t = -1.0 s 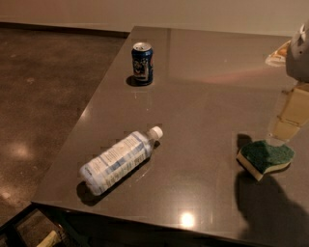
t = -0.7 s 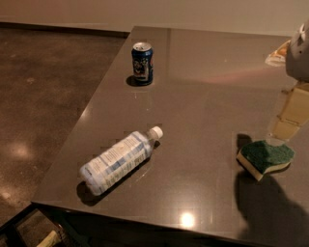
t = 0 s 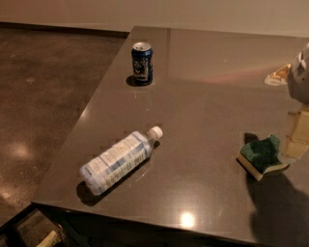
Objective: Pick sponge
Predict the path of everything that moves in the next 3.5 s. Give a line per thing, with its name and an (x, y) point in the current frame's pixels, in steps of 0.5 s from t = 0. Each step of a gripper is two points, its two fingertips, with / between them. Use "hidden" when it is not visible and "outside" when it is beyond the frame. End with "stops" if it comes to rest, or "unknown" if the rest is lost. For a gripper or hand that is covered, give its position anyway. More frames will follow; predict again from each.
green and yellow sponge: (265, 157) (265, 157) (265, 157) (265, 157) (265, 157) (262, 161) (257, 156) (253, 143)
robot gripper: (267, 82)/(285, 161) (263, 98)/(290, 175) (260, 115)/(295, 189) (257, 124)/(291, 193) (253, 134)/(282, 192) (253, 143)/(266, 178) (249, 140)/(262, 172) (246, 124)/(260, 158)

